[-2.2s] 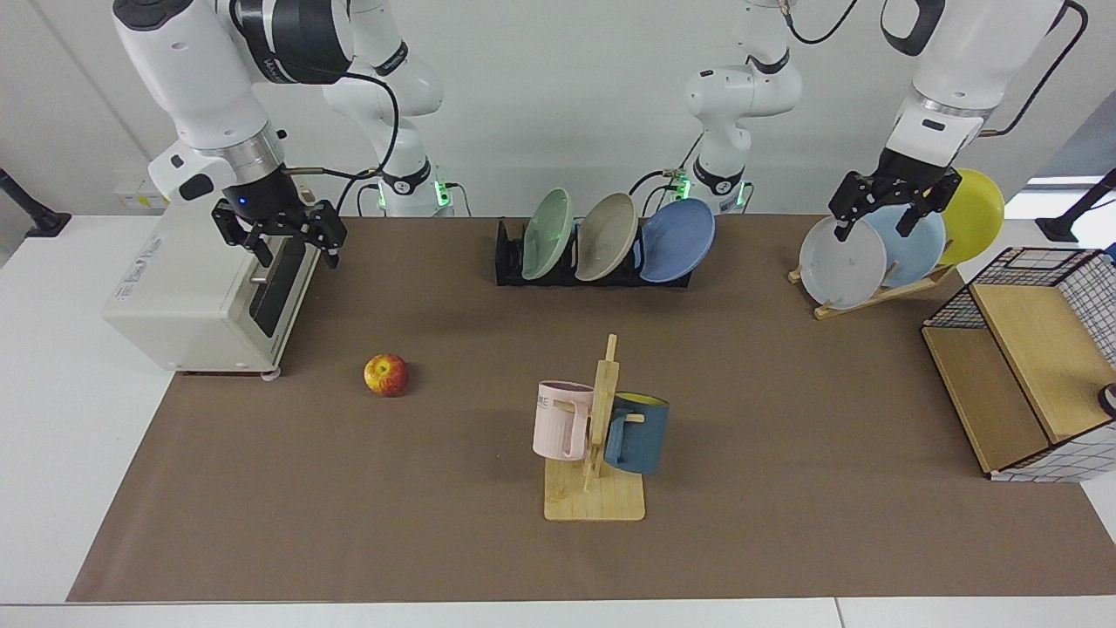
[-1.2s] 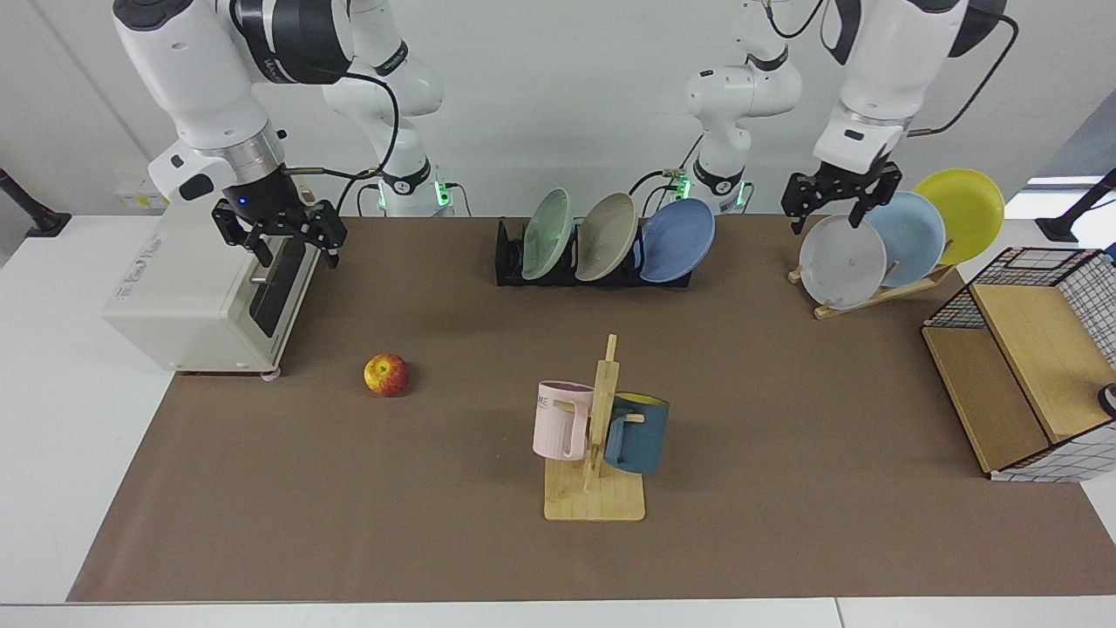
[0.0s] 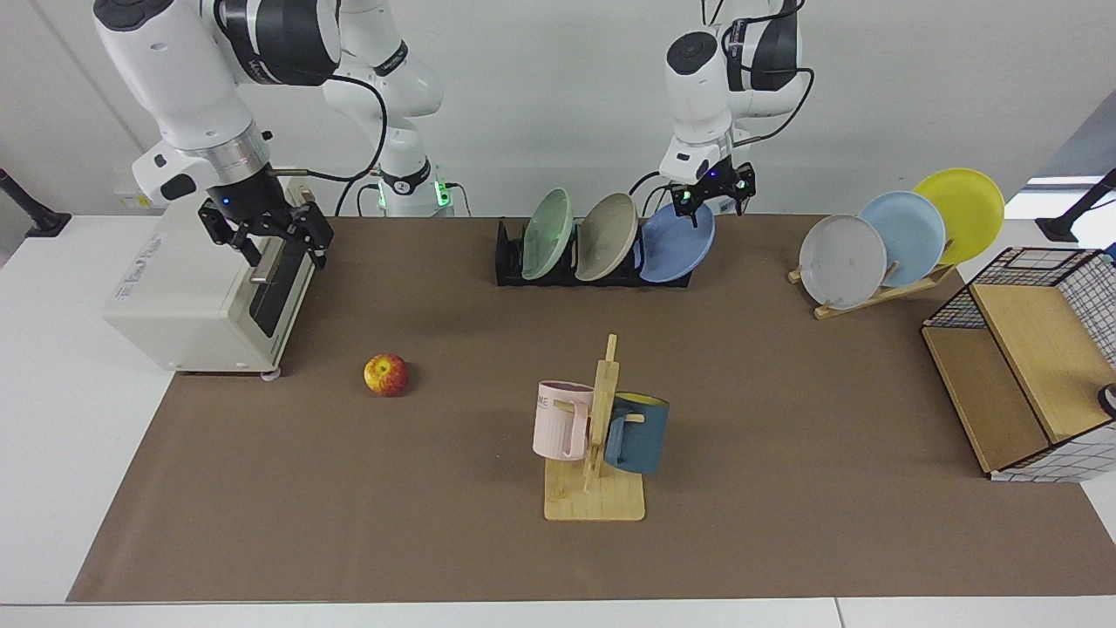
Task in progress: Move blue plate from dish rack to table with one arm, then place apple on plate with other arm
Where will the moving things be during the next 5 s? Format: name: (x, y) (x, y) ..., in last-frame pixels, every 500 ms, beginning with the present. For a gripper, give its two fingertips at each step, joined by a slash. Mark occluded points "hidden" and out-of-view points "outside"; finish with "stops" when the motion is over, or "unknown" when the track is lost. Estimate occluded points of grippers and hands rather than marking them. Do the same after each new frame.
blue plate: (675, 241) (675, 241) (675, 241) (675, 241) (674, 240) (671, 237) (693, 216) (721, 244) (693, 292) (633, 327) (601, 331)
red-yellow apple: (387, 375) (387, 375) (387, 375) (387, 375) (387, 375) (387, 375) (387, 375) (385, 375) (370, 362) (347, 337) (332, 312)
left gripper: (255, 263)/(321, 267) (255, 263)/(321, 267) (255, 263)/(321, 267) (255, 263)/(321, 267) (276, 287)/(340, 290) (329, 345)/(387, 349) (352, 374)/(404, 377) (360, 379)/(407, 383) (346, 365)/(394, 370) (323, 340)/(374, 346) (308, 314)/(362, 321)
right gripper: (694, 225)/(739, 213) (697, 230)/(739, 220) (703, 235)/(732, 229) (706, 235)/(728, 229) (705, 227)/(719, 225) (698, 211)/(708, 211) (722, 180)/(732, 180) (761, 211)/(769, 214) (738, 270)/(745, 274) (678, 314)/(683, 319) (647, 322)/(652, 327)

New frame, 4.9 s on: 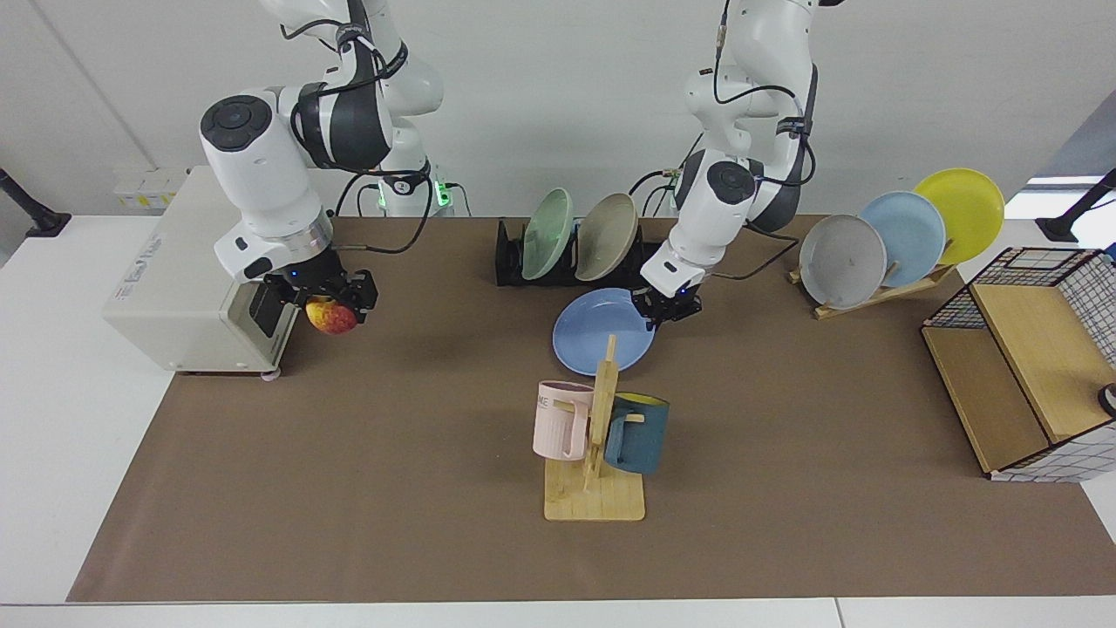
red-yellow apple: (331, 312) (333, 312) (335, 312) (355, 309) (410, 299) (480, 283) (575, 305) (591, 327) stops
left gripper: (307, 314)/(361, 321) (309, 314)/(363, 321) (309, 314)/(364, 321) (329, 312)/(384, 318) (385, 302)/(437, 308) (456, 287)/(505, 292) (552, 307)/(597, 313) (570, 328)/(614, 333) (555, 329)/(607, 336) (487, 318)/(545, 323) (349, 304)/(414, 303)
right gripper: (649, 321)/(654, 326) (637, 320)/(642, 325) (639, 325)/(663, 328) (700, 315)/(750, 312) (793, 278)/(849, 271) (849, 259)/(908, 251) (851, 251)/(912, 242) (853, 246)/(914, 237) stops

